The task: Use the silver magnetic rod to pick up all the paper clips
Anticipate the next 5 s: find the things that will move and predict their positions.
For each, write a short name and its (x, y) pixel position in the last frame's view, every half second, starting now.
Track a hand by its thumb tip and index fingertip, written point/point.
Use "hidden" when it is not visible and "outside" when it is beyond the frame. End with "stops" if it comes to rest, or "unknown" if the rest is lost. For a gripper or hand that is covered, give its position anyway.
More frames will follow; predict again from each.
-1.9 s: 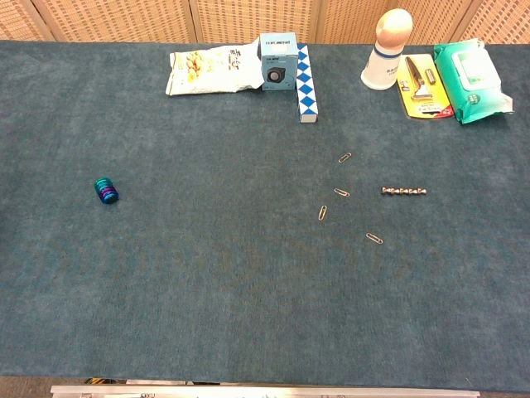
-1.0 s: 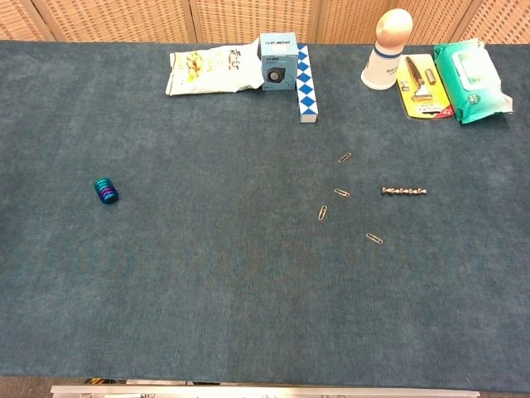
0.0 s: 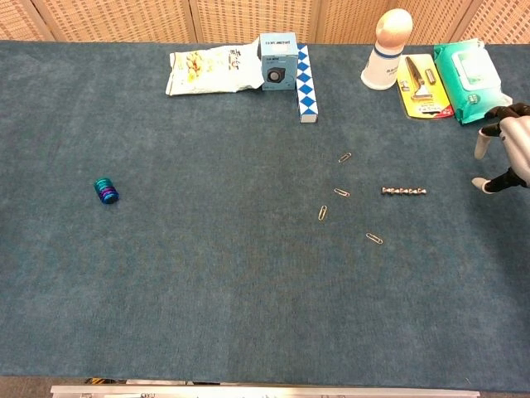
right robot hand: (474, 181)/(479, 157) (448, 186)/(450, 166) (431, 193)/(431, 174) (422, 197)/(421, 181) (418, 197)/(418, 184) (413, 197)/(412, 186) (415, 193)/(416, 184) stops

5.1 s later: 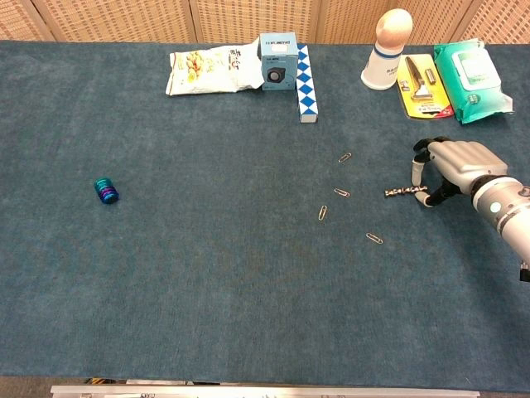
silver magnetic rod: (406, 191) (406, 191) (406, 191) (406, 190) (403, 190) (398, 197) (393, 204) (389, 208) (383, 206) (376, 179) (364, 172)
paper clip: (374, 238) (374, 238) (374, 238) (374, 238) (374, 238) (374, 238) (374, 238) (373, 235) (369, 226) (362, 198) (350, 191)
right robot hand: (417, 194)/(417, 184) (414, 194)/(413, 184) (417, 193)/(416, 183) (416, 192)/(414, 182) (413, 192)/(412, 183) (408, 193)/(405, 184) (403, 197)/(399, 189) (398, 201)/(394, 194) (392, 198)/(388, 192) (384, 172)/(380, 164) (371, 164)/(367, 158)

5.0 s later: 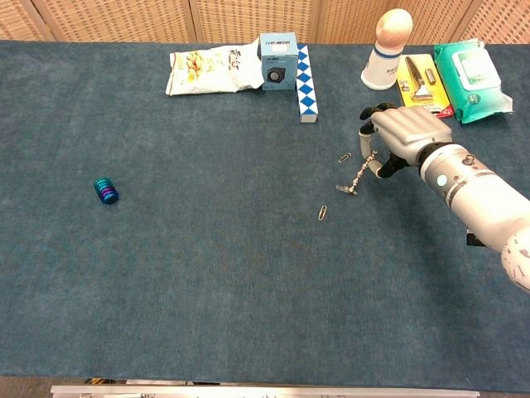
silver magnetic rod: (364, 172) (364, 155) (369, 141) (372, 136) (367, 138) (360, 142) (342, 157) (336, 180) (334, 189) (333, 180) (374, 170)
paper clip: (350, 191) (350, 175) (355, 160) (358, 154) (354, 156) (348, 160) (332, 176) (328, 201) (326, 209) (325, 201) (363, 191)
paper clip: (343, 189) (343, 172) (349, 158) (353, 152) (348, 154) (342, 158) (325, 175) (320, 201) (319, 210) (317, 201) (354, 191)
paper clip: (344, 158) (344, 158) (344, 158) (344, 158) (344, 158) (341, 163) (325, 182) (321, 206) (320, 214) (319, 206) (355, 196)
paper clip: (322, 213) (322, 213) (322, 213) (322, 213) (322, 213) (322, 213) (322, 213) (322, 213) (322, 215) (321, 207) (359, 197)
right robot hand: (371, 164)/(367, 158) (372, 148)/(367, 141) (377, 133)/(373, 127) (380, 127)/(376, 121) (374, 130)/(371, 123) (366, 134)/(363, 128) (349, 148)/(344, 142) (342, 172)/(336, 165) (339, 181)/(334, 174) (339, 171)/(333, 164) (381, 162)/(376, 155)

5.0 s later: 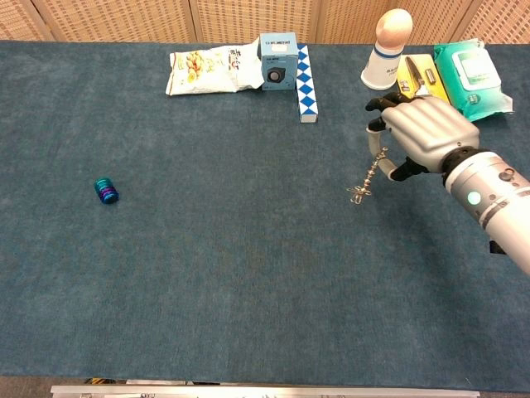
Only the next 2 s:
silver magnetic rod: (374, 170) (422, 176) (431, 179) stops
paper clip: (363, 191) (407, 196) (416, 192) stops
paper clip: (354, 191) (399, 196) (413, 186) stops
paper clip: (355, 196) (399, 200) (414, 190) stops
paper clip: (359, 197) (402, 201) (415, 191) stops
right robot hand: (381, 162)/(376, 155) (429, 168)/(425, 162) (436, 182)/(419, 133) (482, 166)/(470, 101) (524, 155)/(517, 84)

